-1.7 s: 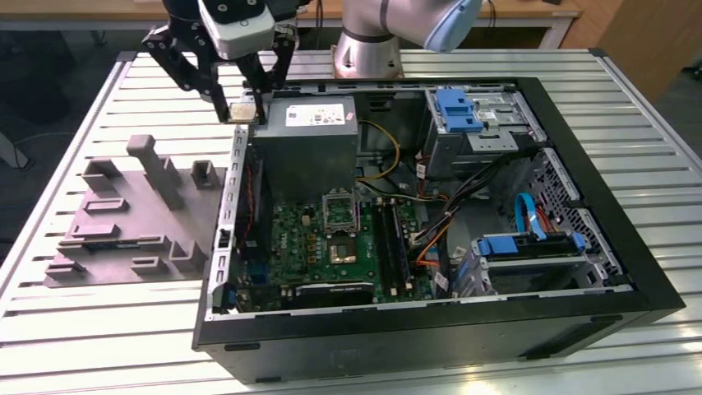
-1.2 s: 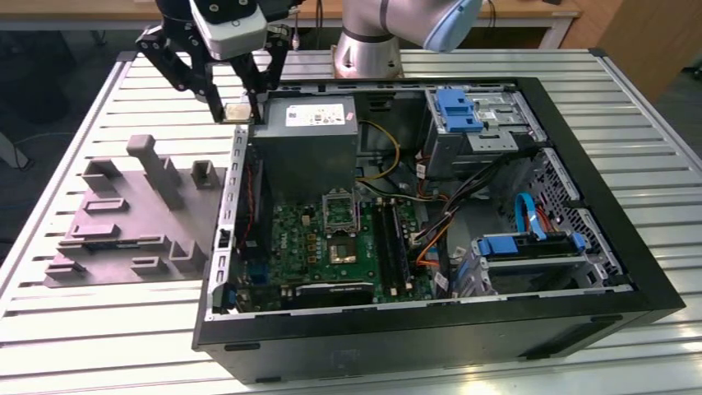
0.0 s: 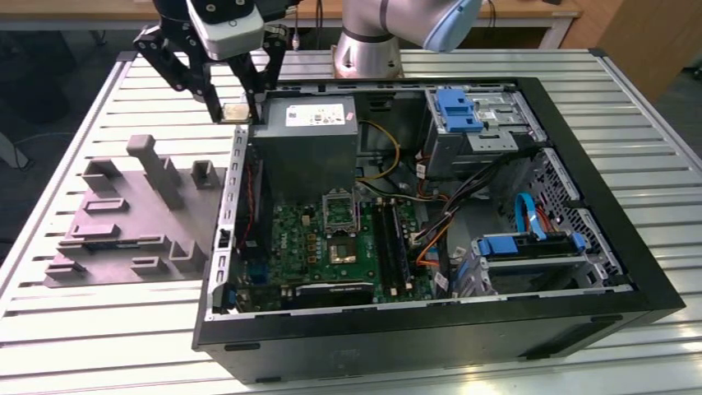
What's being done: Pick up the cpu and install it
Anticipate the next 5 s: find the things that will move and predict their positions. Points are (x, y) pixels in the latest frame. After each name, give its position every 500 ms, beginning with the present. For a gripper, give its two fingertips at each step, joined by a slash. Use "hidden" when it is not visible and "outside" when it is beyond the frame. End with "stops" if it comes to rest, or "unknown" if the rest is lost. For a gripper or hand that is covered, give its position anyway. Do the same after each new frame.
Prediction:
silver CPU chip: (235, 112) (236, 112) (238, 112) (240, 112) (241, 112) (247, 112) (256, 112) (261, 112) stops
gripper: (256, 121)/(223, 122) (256, 121)/(223, 122) (261, 121)/(227, 122) (261, 121)/(227, 122) (261, 121)/(227, 122) (267, 120)/(234, 121) (278, 120)/(244, 121) (284, 120)/(251, 121) stops

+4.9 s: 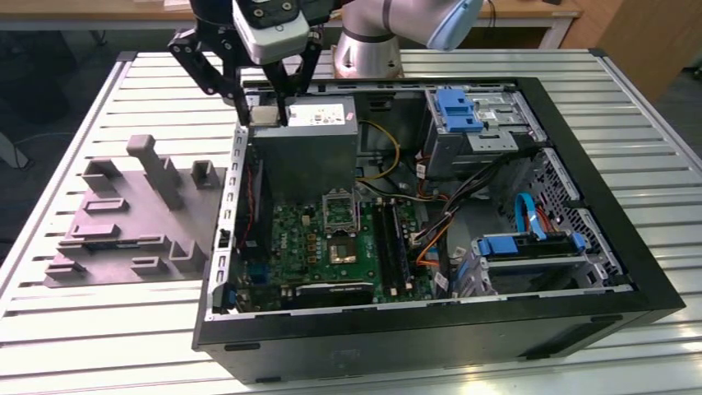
silver CPU chip: (263, 115) (273, 115) (282, 115) (292, 115) (302, 115) (311, 114) (320, 114) (327, 114) stops
gripper: (285, 124)/(251, 125) (292, 124)/(259, 124) (302, 123)/(269, 124) (312, 123)/(278, 123) (322, 122)/(289, 123) (332, 122)/(298, 123) (341, 121)/(308, 122) (347, 121)/(313, 122) stops

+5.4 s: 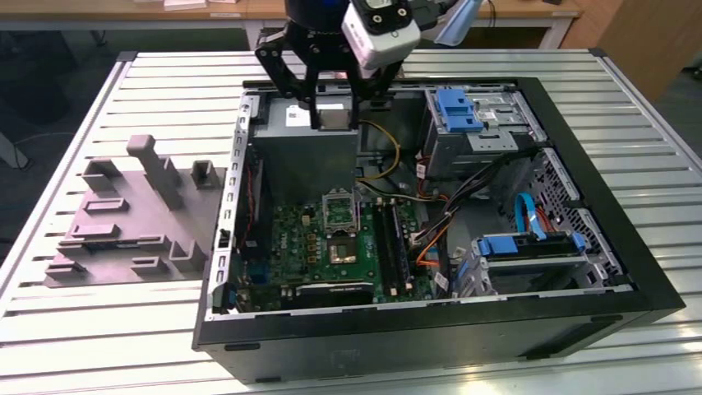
silver CPU chip: (333, 120) (342, 120) (347, 120) (349, 120) (350, 121) (350, 122) stops
gripper: (354, 126)/(321, 127) (363, 126)/(330, 127) (367, 126)/(334, 127) (369, 128)/(335, 129) stops

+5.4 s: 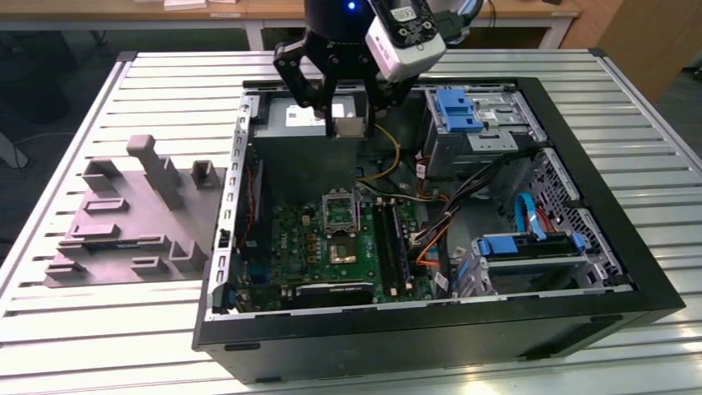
silver CPU chip: (350, 127) (350, 130) (350, 134) (350, 137) (350, 140) stops
gripper: (369, 135)/(335, 136) (368, 140)/(335, 140) (368, 144)/(335, 146) (368, 147)/(335, 148) stops

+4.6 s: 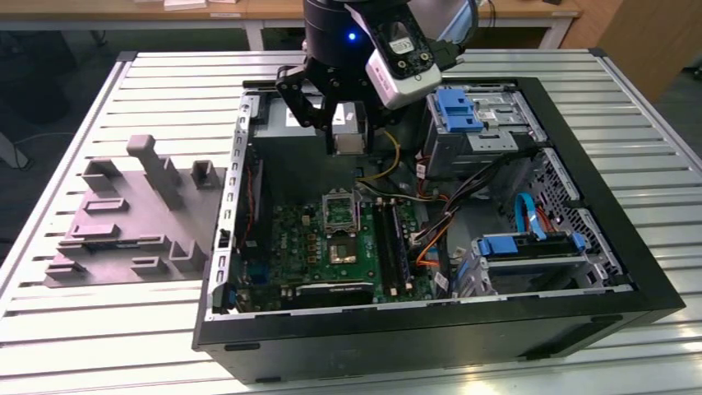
silver CPU chip: (349, 144) (349, 144) (349, 147) (349, 152) (349, 158) (349, 164) (349, 169) (349, 174) (348, 179) stops
gripper: (368, 151)/(335, 152) (368, 151)/(335, 152) (368, 154)/(335, 155) (368, 159)/(336, 160) (368, 165)/(336, 167) (367, 171)/(336, 173) (367, 176)/(336, 178) (367, 181)/(336, 182) (366, 185)/(336, 187) stops

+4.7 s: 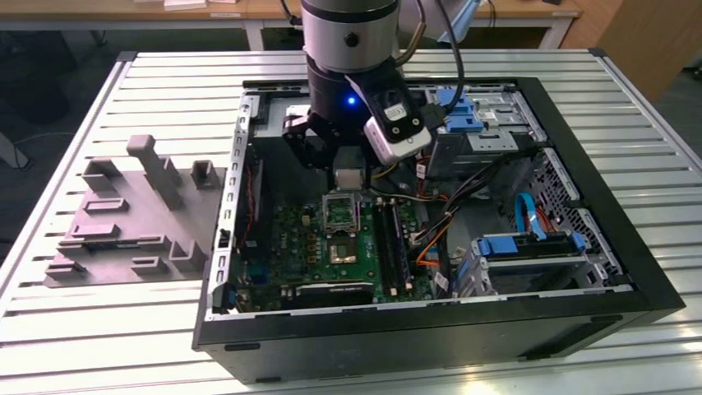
silver CPU chip: (348, 180) (348, 181) (348, 184) (348, 188) (348, 192) (348, 195) (348, 198) (348, 201) stops
gripper: (366, 186)/(336, 187) (366, 188)/(336, 189) (366, 190)/(336, 192) (366, 194)/(337, 196) (366, 198)/(336, 200) (366, 201)/(337, 203) (366, 204)/(337, 207) (365, 208)/(337, 210) stops

